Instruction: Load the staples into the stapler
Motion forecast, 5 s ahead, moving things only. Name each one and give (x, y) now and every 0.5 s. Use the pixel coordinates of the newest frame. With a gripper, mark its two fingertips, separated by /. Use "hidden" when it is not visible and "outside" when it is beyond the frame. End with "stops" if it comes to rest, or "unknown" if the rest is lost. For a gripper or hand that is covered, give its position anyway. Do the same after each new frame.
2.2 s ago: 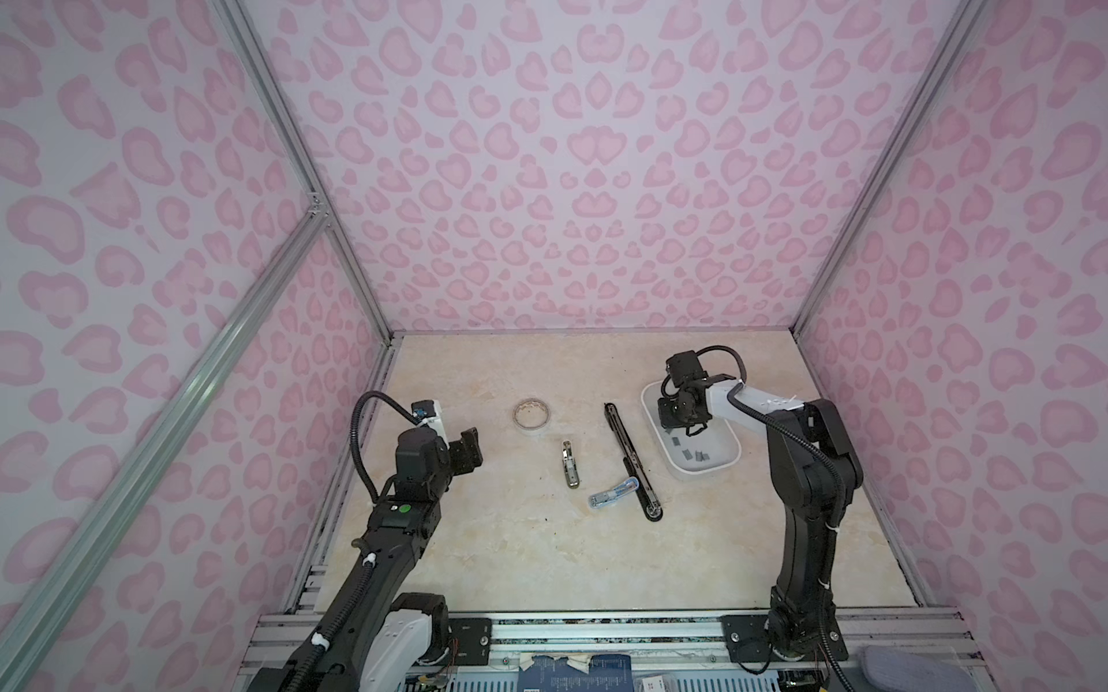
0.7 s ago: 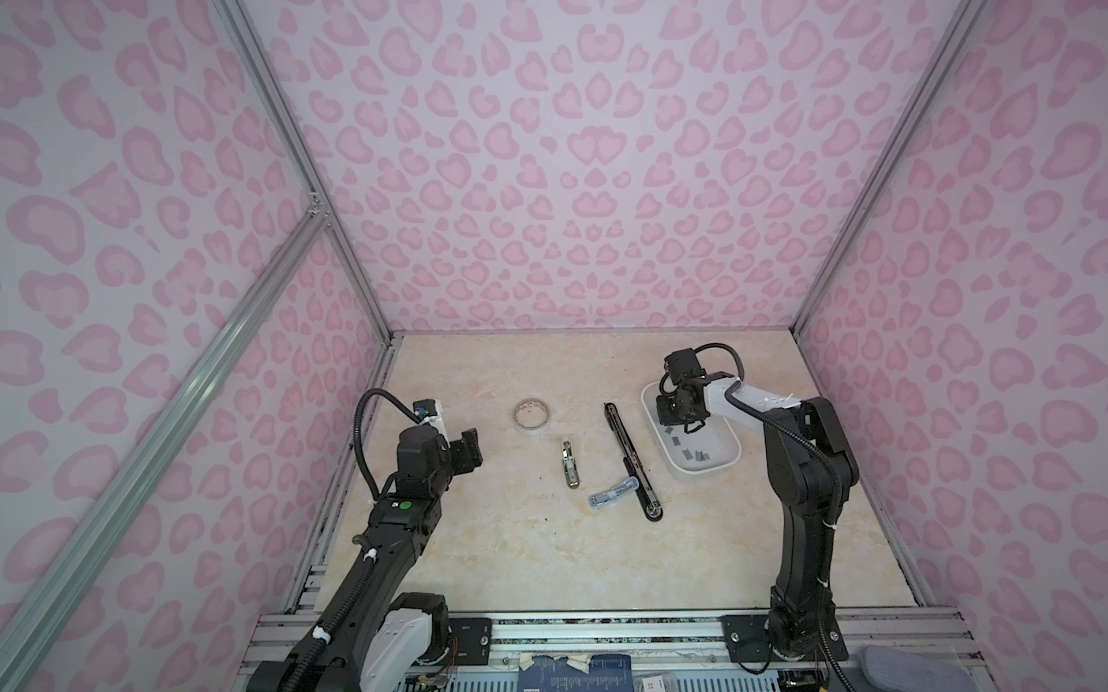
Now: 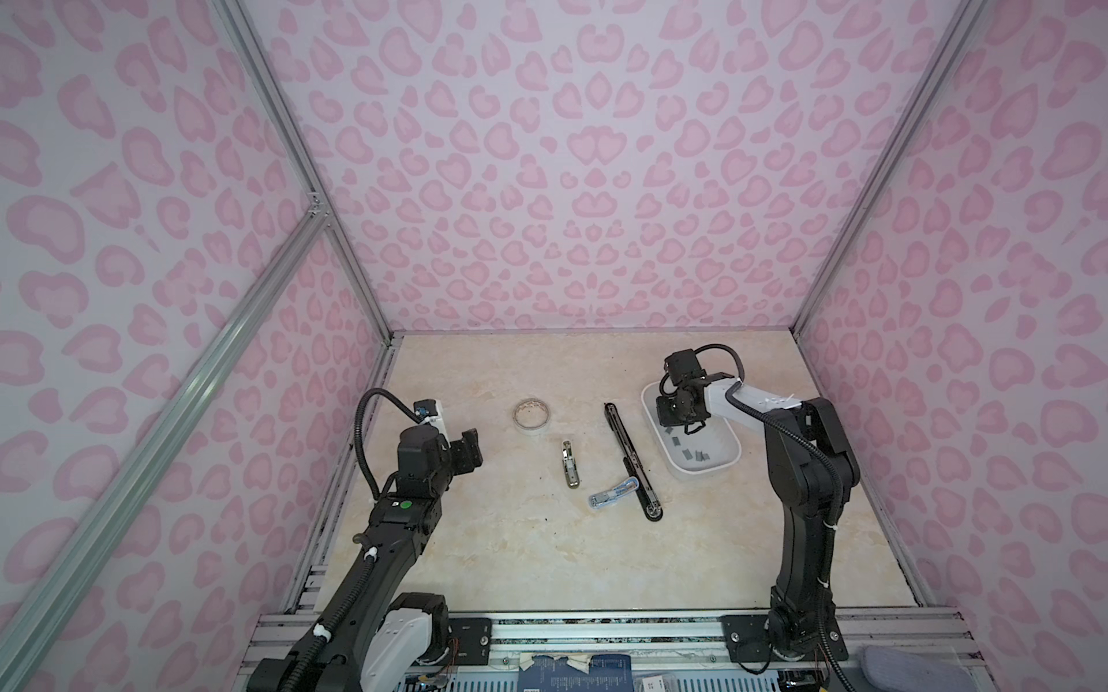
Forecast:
robot's left gripper: (440, 439)/(475, 432) (440, 438)/(475, 431) (440, 438)/(475, 431) (440, 437)/(475, 430) (442, 436)/(477, 428) (459, 460)/(488, 448) (460, 465)/(491, 453) stops
robot's right gripper: (666, 418)/(672, 417) (665, 419)/(673, 418) (666, 420)/(672, 419) (667, 419)/(672, 419) (674, 410)/(677, 410) (620, 422)/(624, 421) (574, 455)/(578, 453) (573, 466)/(576, 465) stops

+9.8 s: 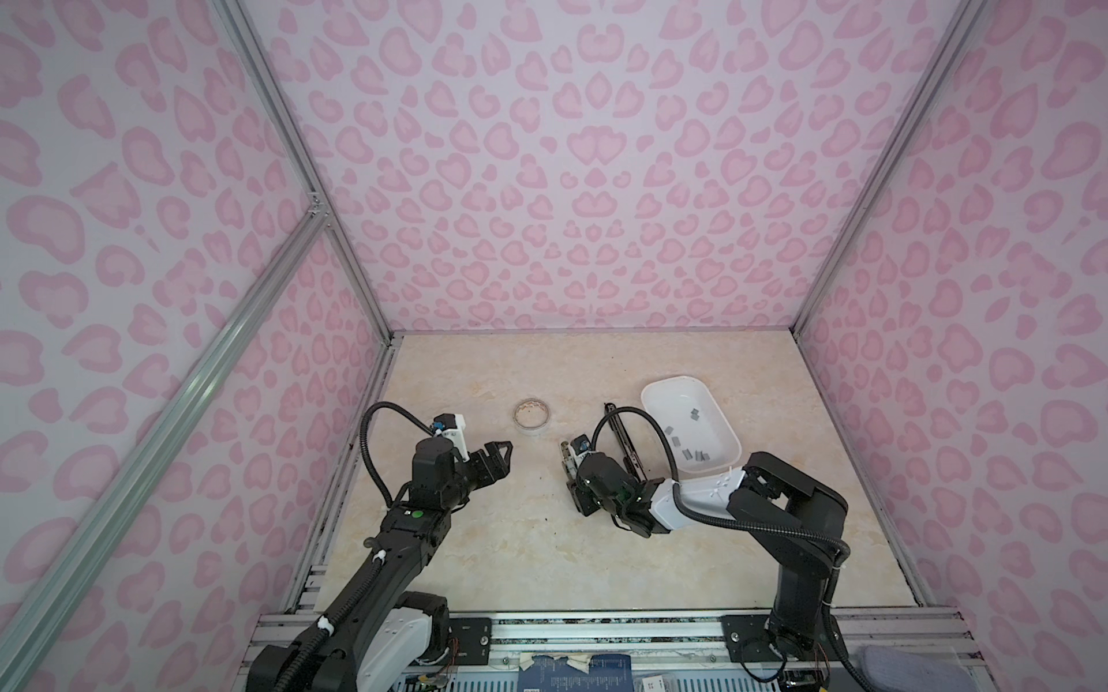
small beige stapler: (570, 464) (566, 468) (563, 470) (560, 472) (551, 477) (547, 481) (549, 483) (550, 485) stops
robot's left gripper: (481, 456)/(510, 445) (482, 456)/(512, 445) (484, 457)/(513, 445) (485, 463)/(512, 450) (497, 468)/(522, 457) (524, 462)/(549, 459) (529, 462)/(553, 462) (524, 462)/(547, 462) (524, 464)/(547, 464) (523, 456)/(546, 456) (484, 456)/(513, 449)
robot's right gripper: (568, 484)/(589, 472) (567, 480)/(575, 475) (564, 488)/(575, 480) (564, 489)/(572, 484) (551, 498)/(558, 492) (545, 498)/(552, 492) (547, 498)/(559, 487) (549, 489)/(557, 482) (546, 491)/(550, 488) (541, 488)/(554, 479) (539, 495)/(548, 488)

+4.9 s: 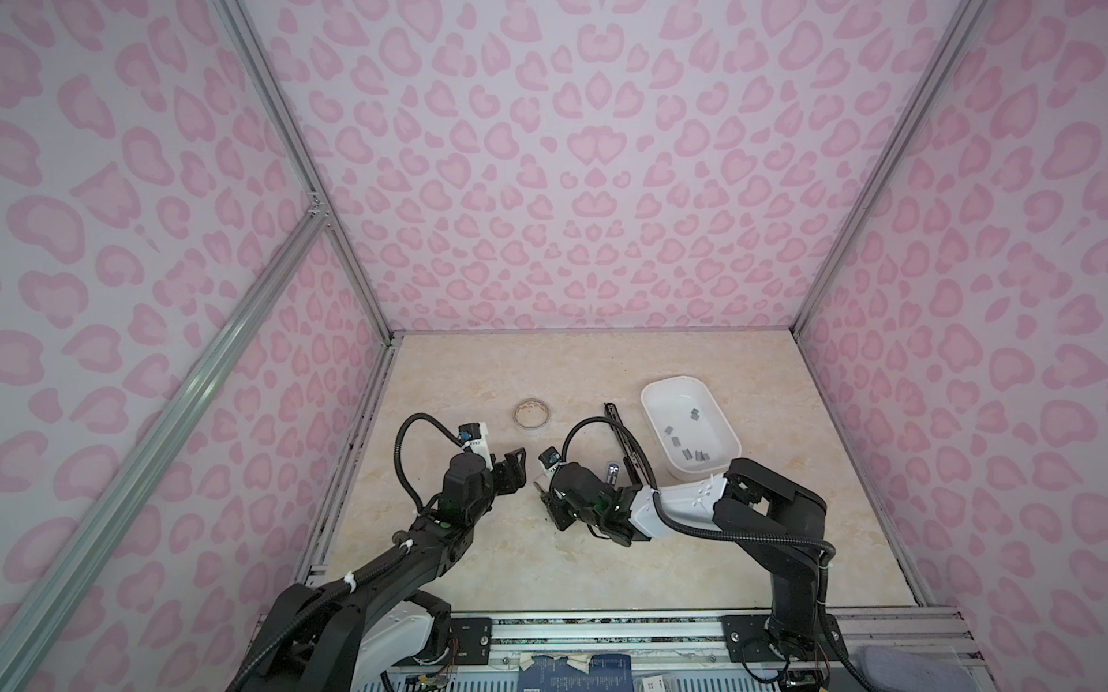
small beige stapler: (545, 491) hidden (518, 477) stops
small blue stapler: (609, 486) (609, 486) (609, 486) (609, 487) (608, 488) (604, 487) (593, 482) (587, 480) (578, 481) stops
robot's left gripper: (495, 456)/(524, 451) (430, 478)/(467, 456) (432, 489)/(470, 467) (447, 487)/(486, 469) (450, 485)/(489, 468) (451, 484)/(490, 468) (455, 483)/(494, 467) (456, 481)/(496, 466) (472, 477)/(510, 464) (494, 461)/(527, 451) (508, 446)/(538, 436)
robot's right gripper: (542, 498)/(554, 488) (523, 480)/(529, 477) (521, 499)/(547, 484) (577, 509)/(607, 497) (584, 515)/(616, 504) (588, 505)/(603, 502) (573, 503)/(596, 496) (576, 496)/(588, 493) (574, 511)/(588, 503) (579, 507)/(589, 502) (570, 503)/(586, 493)

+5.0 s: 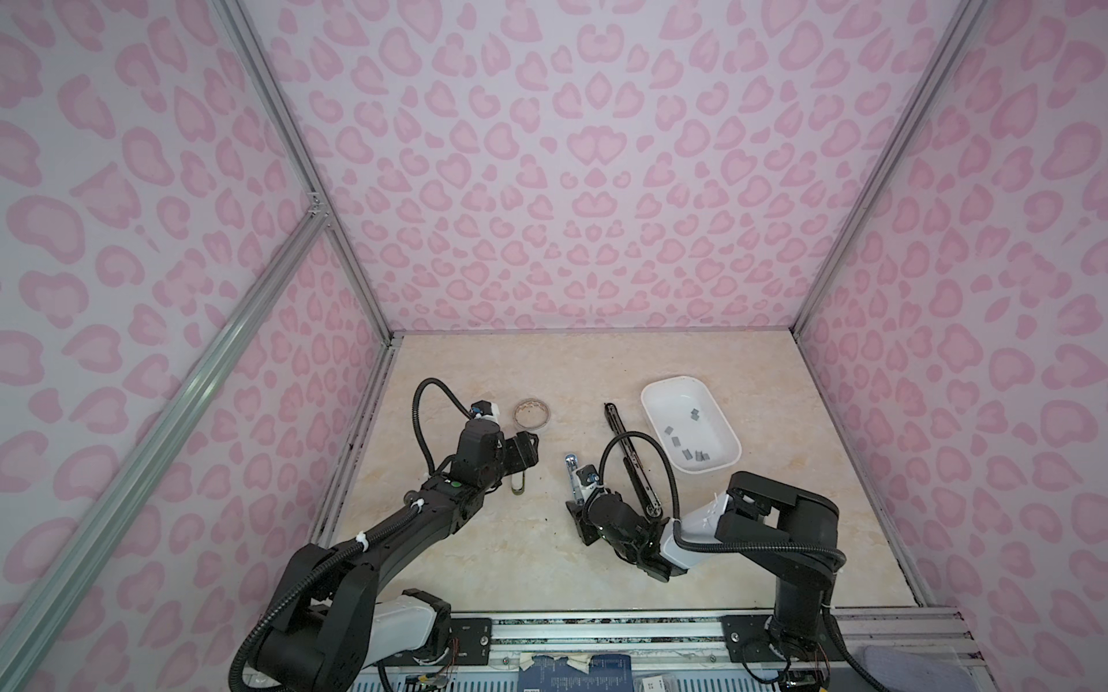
robot's left gripper: (507, 448)/(537, 438) (515, 441)/(540, 434) (527, 441)/(548, 439) (546, 443)/(564, 445) (564, 455)/(580, 461) (560, 457)/(576, 463) stops
robot's right gripper: (569, 505)/(587, 495) (576, 498)/(586, 493) (576, 497)/(585, 492) (573, 490)/(581, 485) (572, 490)/(581, 485) (580, 500)/(597, 491) (578, 489)/(589, 482) (574, 484)/(581, 479) stops

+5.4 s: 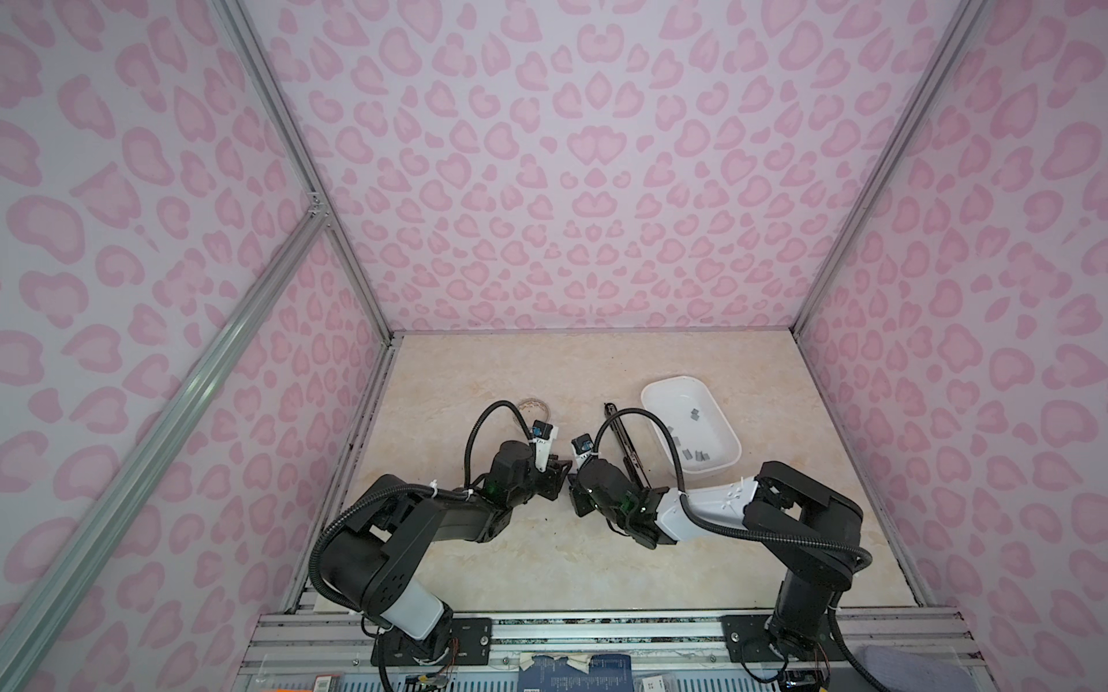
long black stapler: (634, 464) (634, 464) (634, 464) (634, 464) (634, 464) (633, 464) (632, 464) (626, 465) (617, 467) (617, 476) (621, 490)
robot's left gripper: (560, 459)/(573, 465) (559, 464)/(572, 469) (560, 458)/(574, 464) (552, 444)/(570, 450) (548, 435)/(571, 437) (569, 434)/(590, 434) (592, 441)/(612, 438) (609, 440)/(627, 436) (595, 421)/(612, 416) (609, 418)/(625, 420) (613, 434)/(631, 442)
robot's right gripper: (568, 476)/(577, 472) (569, 483)/(577, 479) (571, 472)/(581, 468) (583, 468)/(604, 459) (639, 495)/(667, 485) (647, 500)/(664, 495) (641, 494)/(649, 491) (634, 494)/(640, 492) (626, 498)/(632, 496) (625, 500)/(630, 498) (629, 510)/(642, 503)

